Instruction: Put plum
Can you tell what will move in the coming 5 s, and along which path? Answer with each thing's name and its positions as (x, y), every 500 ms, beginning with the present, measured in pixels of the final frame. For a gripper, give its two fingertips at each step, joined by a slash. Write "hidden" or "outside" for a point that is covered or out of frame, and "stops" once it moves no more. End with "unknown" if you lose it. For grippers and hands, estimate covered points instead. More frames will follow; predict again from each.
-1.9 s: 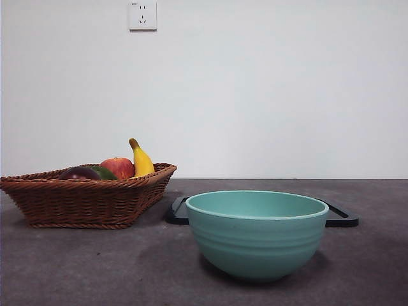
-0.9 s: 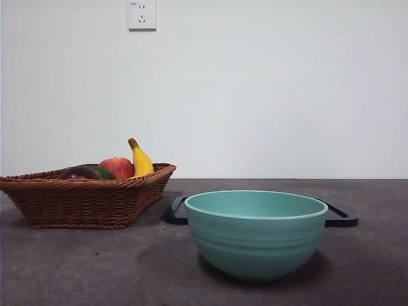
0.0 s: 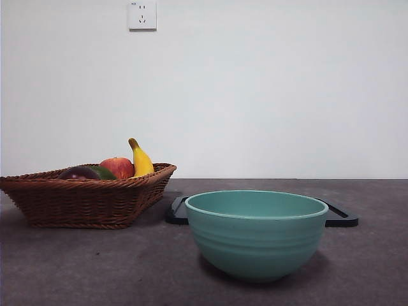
dark red plum: (78, 189) (78, 189) (78, 189) (78, 189) (78, 189) (78, 189) (92, 171) (158, 85) (225, 155) (242, 215) (250, 225)
left gripper: outside outside outside outside (34, 111)/(83, 91) (55, 171)/(102, 166) (76, 177)/(113, 171) (138, 96)/(181, 79) (201, 155)/(250, 150) (226, 213)/(271, 215) (233, 193)/(280, 195)

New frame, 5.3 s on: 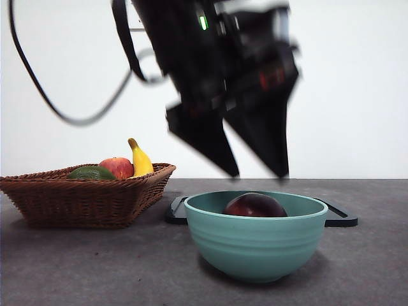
dark red plum: (255, 226) (255, 226) (255, 226) (255, 226) (255, 226) (255, 226) (256, 226) (257, 226) (260, 222) (249, 148) (254, 149)
teal bowl: (256, 234) (256, 234) (256, 234) (256, 234) (256, 234) (256, 234) (257, 234) (259, 234) (263, 230) (248, 153) (252, 154)
left gripper: (236, 176)/(284, 177) (155, 42)/(193, 27) (62, 26)/(68, 0) (38, 65)/(0, 0) (39, 64)/(0, 0) (40, 64)/(0, 0) (40, 64)/(0, 0) (40, 64)/(0, 0) (41, 63)/(0, 0) (46, 61)/(2, 0) (46, 61)/(2, 0)
right gripper: outside outside outside outside (335, 105)/(376, 146) (315, 144)/(354, 170) (299, 188)/(328, 198) (293, 217)/(309, 216) (293, 212)/(308, 213) (280, 140)/(289, 141) (280, 142)/(288, 144)

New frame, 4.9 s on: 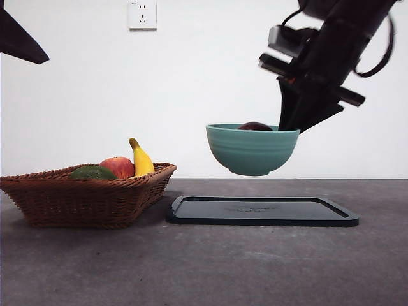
dark red plum: (255, 143) (251, 169) (252, 188) stops
teal bowl: (252, 149) (250, 173) (252, 193) stops
left gripper: (46, 61)/(2, 0) (46, 61)/(2, 0) (46, 61)/(2, 0) (46, 61)/(2, 0) (46, 61)/(2, 0) (47, 60)/(4, 0) (48, 60)/(4, 0) (48, 60)/(4, 0) (48, 60)/(4, 0) (55, 56)/(19, 0) (95, 36)/(99, 0)
right gripper: (280, 137)/(289, 138) (276, 163)/(284, 164) (278, 182)/(286, 183) (275, 180)/(289, 182) (276, 144)/(299, 148) (297, 78)/(320, 87) (329, 33)/(354, 48) (370, 41)/(392, 63) (386, 31)/(406, 55) (388, 20)/(406, 47) (388, 20)/(406, 47)

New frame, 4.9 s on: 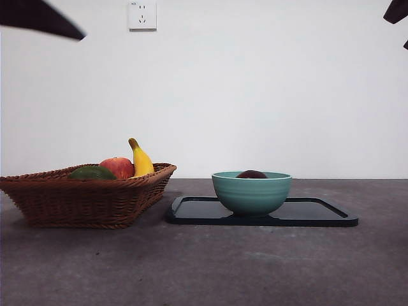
dark red plum: (252, 188) (252, 188) (252, 188) (252, 188) (252, 188) (250, 147) (197, 55) (122, 22) (88, 98) (81, 168) (88, 184)
left gripper: (84, 38)/(83, 0) (140, 31)/(161, 2) (210, 97)/(242, 80) (236, 158)/(272, 150) (237, 183)/(270, 180) (233, 146)/(266, 144) (178, 51)/(213, 50) (100, 19)/(139, 17) (68, 94)/(108, 92) (64, 164)/(101, 163) (70, 183)/(107, 181)
right gripper: (388, 20)/(406, 47) (388, 20)/(406, 47) (388, 20)/(406, 47) (395, 26)/(407, 52) (398, 27)/(407, 53) stops

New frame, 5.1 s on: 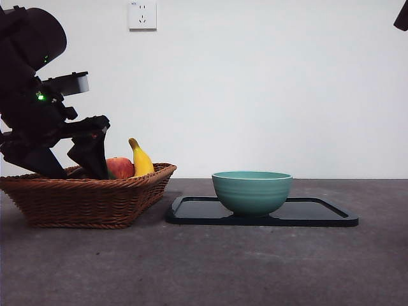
teal bowl: (252, 193) (252, 193) (252, 193) (252, 193) (252, 193) (252, 193) (252, 192) (257, 176) (270, 88) (270, 141) (268, 220)
left gripper: (71, 189)/(109, 186) (67, 80)/(100, 52) (27, 46)/(13, 0) stops
right gripper: (398, 28)/(407, 54) (384, 19)/(403, 46) (383, 18)/(402, 46) (376, 19)/(398, 46) (312, 60)/(345, 79) (278, 142)/(306, 152) (272, 182)/(292, 188) (285, 166)/(292, 168) (303, 76)/(311, 78) (303, 124)/(317, 126) (299, 201)/(314, 199)

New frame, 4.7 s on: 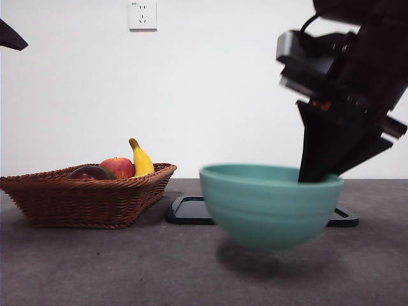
teal bowl: (270, 205) (265, 232) stops
left gripper: (25, 48)/(11, 0) (25, 48)/(11, 0) (25, 48)/(11, 0) (25, 48)/(11, 0) (25, 48)/(11, 0) (28, 38)/(14, 0) (36, 18)/(22, 0) outside outside outside outside
right gripper: (301, 186)/(316, 186) (298, 213)/(312, 210) (290, 193)/(318, 195) (320, 72)/(350, 78) (348, 0)/(379, 5) (363, 0)/(392, 0) outside outside outside outside outside

